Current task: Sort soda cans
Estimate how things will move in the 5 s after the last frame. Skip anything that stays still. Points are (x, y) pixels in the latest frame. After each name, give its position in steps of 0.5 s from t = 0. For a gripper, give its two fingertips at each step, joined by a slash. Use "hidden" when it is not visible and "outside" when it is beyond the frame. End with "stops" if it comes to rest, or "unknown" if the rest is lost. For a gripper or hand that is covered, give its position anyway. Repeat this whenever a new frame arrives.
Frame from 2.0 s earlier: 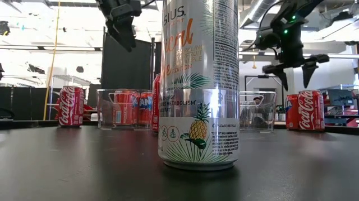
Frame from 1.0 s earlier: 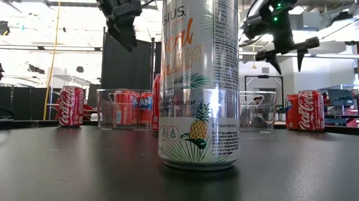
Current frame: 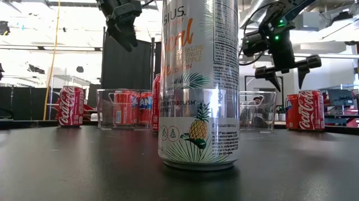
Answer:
robot's left gripper: (131, 51)/(135, 46) (131, 51)/(135, 47) (131, 51)/(136, 47) (131, 51)/(135, 47) (129, 52)/(135, 48) (129, 52)/(135, 48) (129, 52)/(135, 48) (126, 54)/(133, 51) (126, 54)/(133, 51) (123, 55)/(130, 52) (119, 57)/(126, 54)
robot's right gripper: (280, 91)/(300, 89) (285, 92)/(312, 88) (283, 99)/(308, 95) (286, 103)/(307, 98) (287, 103)/(303, 99) (289, 103)/(311, 97) (288, 104)/(311, 97) (285, 100)/(307, 92) (291, 97)/(314, 89) (294, 102)/(317, 94) (290, 90)/(314, 83)

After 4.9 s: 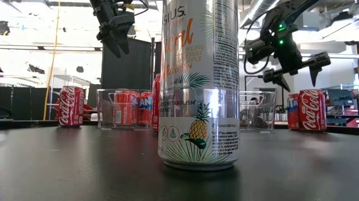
red Fanta can: (299, 112) (296, 112) (292, 111) (295, 111) (302, 112) (301, 112) (297, 108) (288, 97) (279, 87) (246, 78) (198, 71)
robot's left gripper: (120, 57)/(127, 54) (118, 57)/(126, 54) (118, 57)/(126, 54) (117, 58)/(124, 54) (118, 57)/(126, 54) (119, 57)/(127, 54) (121, 58)/(129, 55) (121, 58)/(129, 55) (120, 58)/(128, 55) (120, 55)/(129, 51) (107, 37)/(117, 31)
robot's right gripper: (290, 91)/(315, 85) (289, 89)/(311, 83) (297, 97)/(324, 91) (289, 92)/(316, 90) (285, 88)/(312, 85) (289, 100)/(316, 98) (289, 101)/(312, 99) (289, 103)/(309, 101) (275, 83)/(293, 82) (239, 40)/(254, 45) (187, 31)/(200, 39)

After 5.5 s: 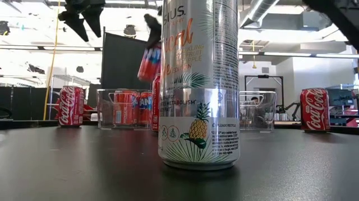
red Fanta can: (150, 64) (145, 90) (142, 108) stops
red Coca-Cola can: (71, 107) (71, 107) (71, 107) (71, 107) (71, 107) (71, 107) (71, 107) (73, 101) (98, 60) hidden hidden
robot's left gripper: (89, 41)/(100, 37) (89, 41)/(100, 38) (88, 44)/(98, 43) (88, 45)/(99, 43) (72, 65)/(84, 65) (60, 79)/(78, 82) (63, 92)/(83, 96) (65, 92)/(80, 95) (89, 55)/(103, 55) (126, 53)/(137, 51) (164, 63)/(173, 60)
robot's right gripper: (151, 48)/(163, 53) (138, 81)/(150, 83) (139, 89)/(151, 90) (140, 87)/(156, 90) (150, 26)/(165, 39) (158, 20)/(174, 33) (166, 28)/(181, 38) (181, 35)/(194, 42) (210, 31)/(221, 37) (231, 30)/(245, 38) (246, 30)/(263, 39)

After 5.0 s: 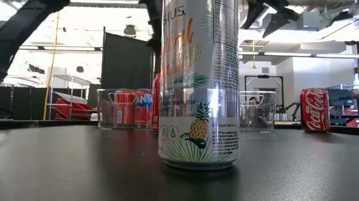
red soda can: (167, 104) (167, 104) (167, 104) (167, 104) (167, 104) (167, 104) (167, 104) (167, 104) (167, 104) (167, 99) (167, 95)
robot's left gripper: (164, 63)/(173, 60) (171, 85)/(179, 86) (171, 100)/(177, 104) (166, 99)/(176, 104) (165, 78)/(176, 81) (161, 40)/(173, 35) (155, 36)/(160, 21) (170, 63)/(164, 51) (176, 80)/(169, 72) (170, 92)/(165, 86) (175, 53)/(171, 45)
robot's right gripper: (246, 30)/(263, 39) (245, 34)/(262, 43) (244, 34)/(261, 42) (241, 32)/(258, 40) (241, 55)/(259, 57) (236, 54)/(255, 57) (227, 54)/(242, 57) (226, 54)/(240, 58) (225, 53)/(240, 59) stops

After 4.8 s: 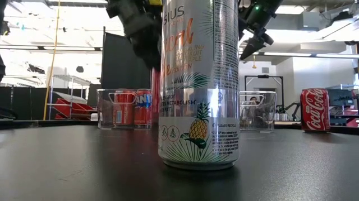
red Coca-Cola can: (315, 110) (315, 110) (315, 110) (315, 110) (315, 110) (315, 110) (315, 110) (315, 110) (315, 110) (308, 98) (296, 79)
robot's left gripper: (167, 79)/(163, 72) (183, 48)/(184, 44) (192, 83)/(195, 83) (191, 98)/(193, 100) (187, 97)/(192, 99) (183, 66)/(190, 67) (180, 43)/(188, 41) (181, 47)/(189, 45) (176, 58)/(184, 56) (168, 62)/(174, 59) (160, 47)/(167, 41)
robot's right gripper: (227, 52)/(241, 59) (230, 53)/(244, 60) (239, 59)/(255, 64) (241, 60)/(257, 65) (240, 60)/(258, 66) (246, 57)/(265, 62) (285, 71)/(311, 68) (306, 89)/(336, 81) (300, 94)/(330, 89) (298, 109)/(323, 108) (281, 76)/(301, 76)

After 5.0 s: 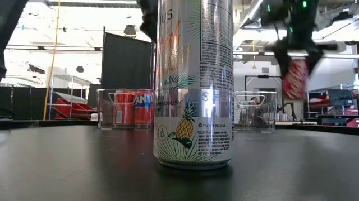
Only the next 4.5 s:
robot's left gripper: (160, 47)/(167, 41) (132, 35)/(138, 30) (106, 47)/(116, 43) (107, 52)/(118, 48) (106, 52)/(120, 47) (97, 51)/(109, 45) (111, 59)/(124, 52) (151, 62)/(166, 52) (172, 49)/(180, 40) (167, 25)/(167, 7)
robot's right gripper: (281, 76)/(301, 76) (209, 40)/(221, 47) (180, 71)/(191, 75) (175, 99)/(186, 99) (169, 94)/(181, 97) (161, 69)/(175, 75) (165, 33)/(170, 45) (193, 35)/(194, 41) (224, 37)/(224, 38) (250, 21)/(250, 22)

